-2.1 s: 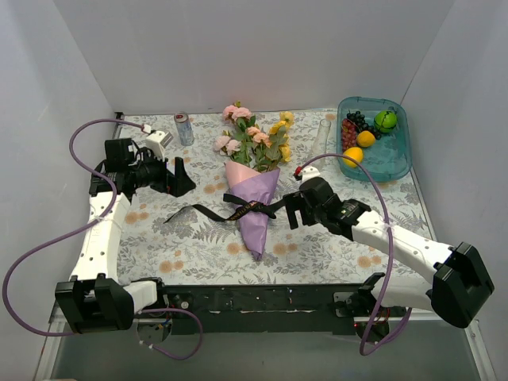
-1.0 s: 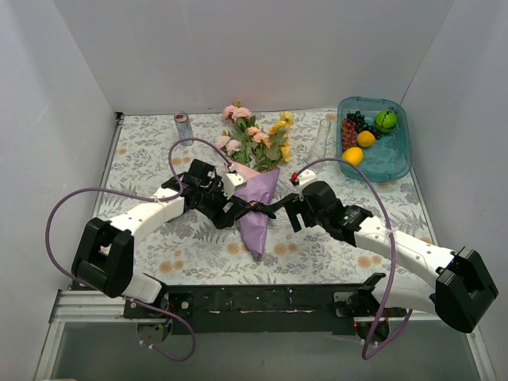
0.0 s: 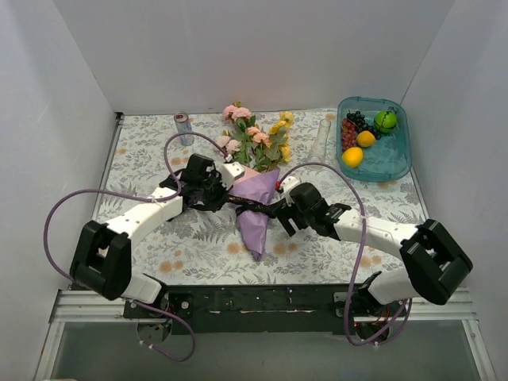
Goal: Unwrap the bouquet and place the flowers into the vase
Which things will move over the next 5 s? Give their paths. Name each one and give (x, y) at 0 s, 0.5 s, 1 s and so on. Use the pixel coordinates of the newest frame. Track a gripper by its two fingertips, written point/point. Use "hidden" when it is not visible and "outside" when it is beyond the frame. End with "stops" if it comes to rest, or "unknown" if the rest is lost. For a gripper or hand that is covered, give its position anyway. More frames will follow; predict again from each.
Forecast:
black ribbon: (240, 206) (237, 203) (233, 204) (233, 204) (232, 204) (230, 203) (234, 202) (233, 206) (243, 211) (248, 213) (248, 213)
purple and pink wrapping paper: (252, 202) (251, 203) (246, 204) (246, 204) (244, 204) (241, 203) (245, 201) stops
robot's left gripper: (224, 201)/(225, 202) (217, 191)/(218, 192) (216, 191)/(217, 191) (216, 191)/(216, 191) (215, 192)/(216, 192) (214, 193)/(215, 194) (205, 184)/(206, 185) (141, 171)/(142, 171) (122, 181)/(150, 190) (165, 165)/(188, 176) (169, 188)/(191, 198)
robot's right gripper: (286, 224)/(305, 208) (275, 212)/(292, 194) (264, 215)/(278, 198) (267, 224)/(282, 207) (261, 225)/(275, 209) (259, 212)/(260, 211) (280, 201)/(280, 201) (327, 196)/(327, 196) (343, 200)/(370, 200) (284, 191)/(311, 179) (232, 178)/(252, 162)

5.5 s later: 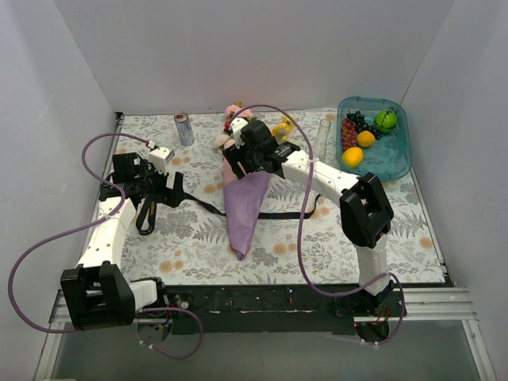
robot's right gripper: (233, 171)/(249, 158) (233, 193)/(247, 179) (224, 185)/(236, 167) (229, 189)/(237, 173) (231, 190)/(235, 181) (235, 197)/(242, 184) (234, 245)/(240, 221) (232, 253)/(236, 231) (234, 251)/(237, 231) (232, 238)/(233, 233) (238, 224)/(238, 224)

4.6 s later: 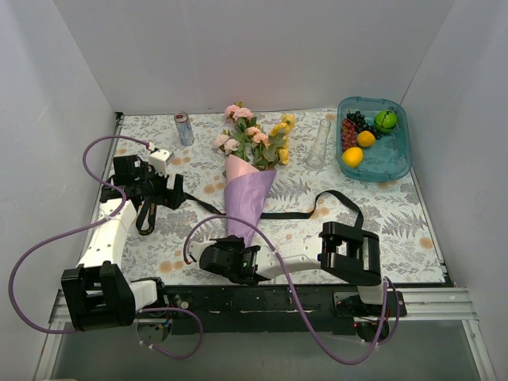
purple and pink wrapping paper: (247, 198) (249, 199) (251, 201) (253, 202) (253, 202) (254, 202) (254, 202) (255, 202) (254, 200) (242, 203) (231, 220)
robot's right gripper: (232, 236)/(232, 235) (242, 220)/(243, 219) (261, 225)/(267, 222) (267, 230)/(285, 222) (258, 258)/(273, 238) (234, 252)/(245, 230) (237, 242)/(243, 221) (242, 233)/(243, 215) (241, 208)/(241, 205) (250, 196)/(249, 191) (272, 159)/(283, 147)

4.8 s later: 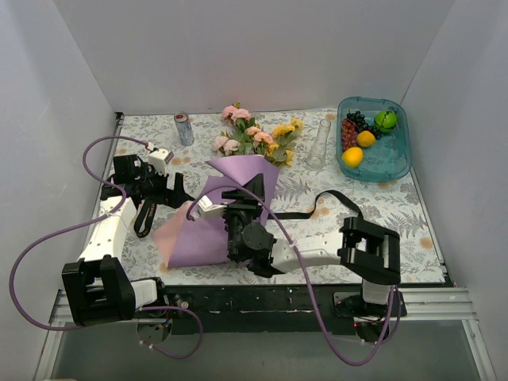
purple and pink wrapping paper: (222, 218) (244, 221) (248, 223) (246, 224) (246, 224) (246, 223) (248, 219) (251, 214) (252, 213) (251, 216) (251, 218)
robot's left gripper: (165, 189)/(187, 197) (165, 185)/(187, 193) (164, 186)/(187, 193) (167, 193)/(187, 199) (189, 201)/(204, 203) (204, 199)/(205, 199) (205, 184)/(205, 184) (201, 174)/(201, 175) (196, 201)/(196, 202) stops
robot's right gripper: (257, 182)/(259, 173) (277, 153)/(293, 138) (218, 115)/(240, 100) (242, 158)/(259, 143) (255, 173)/(272, 157) (261, 170)/(279, 155) (263, 169)/(282, 153) (258, 171)/(276, 152) (244, 178)/(253, 151) (228, 207)/(231, 176) (222, 205)/(225, 174)

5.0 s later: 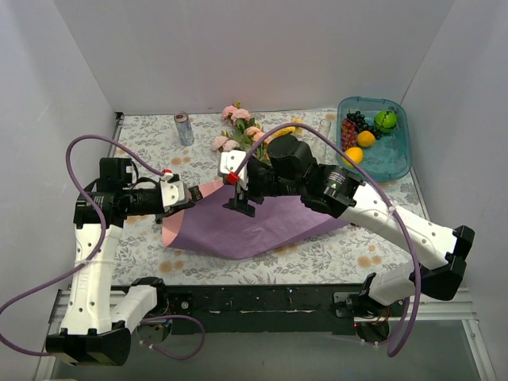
purple and pink wrapping paper: (251, 217) (251, 219) (245, 227) (256, 224) (258, 237) (257, 253) (257, 269) stops
yellow flower stem: (276, 163) (276, 163) (276, 163) (276, 163) (276, 163) (276, 163) (276, 163) (276, 163) (276, 163) (276, 163) (263, 148)
pink flower stem: (243, 152) (243, 152) (243, 152) (243, 152) (243, 152) (243, 152) (243, 152) (243, 152) (243, 152) (243, 152) (231, 154)
robot's left gripper: (195, 203)/(195, 204) (195, 203)/(195, 204) (187, 173)/(199, 199) (183, 168)/(201, 192) (176, 153)/(197, 179) (177, 154)/(199, 171) (175, 155)/(198, 173) (177, 164)/(199, 181) (178, 173)/(198, 190) stops
robot's right gripper: (222, 204)/(225, 174) (215, 188)/(215, 188) (219, 206)/(219, 206) (236, 274)/(236, 274) (239, 299)/(239, 295) (228, 324)/(226, 286) (240, 228)/(260, 207) (262, 200)/(270, 198) (260, 191)/(273, 189) (262, 184)/(273, 183) (267, 179)/(267, 179)

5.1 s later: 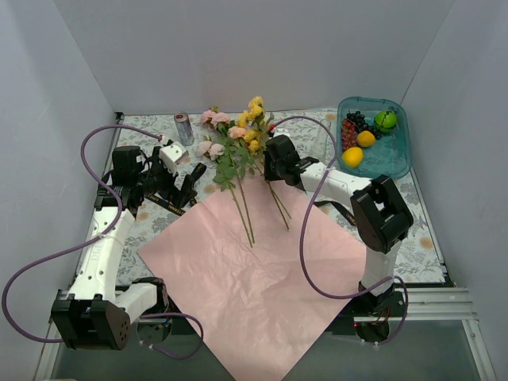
yellow flower stem: (260, 144) (256, 136) (262, 78) (322, 19) (349, 19) (342, 28) (340, 38) (338, 47) (336, 59) (334, 71) (333, 76)
robot's right gripper: (266, 173)/(266, 173) (266, 169)/(266, 169) (263, 140)/(263, 140) (326, 53)/(326, 53) (344, 53)/(344, 53) (335, 60)/(335, 60) (331, 73)/(331, 73) (333, 83)/(333, 83) (328, 97)/(328, 97) (316, 104)/(338, 99) (305, 118)/(333, 106)

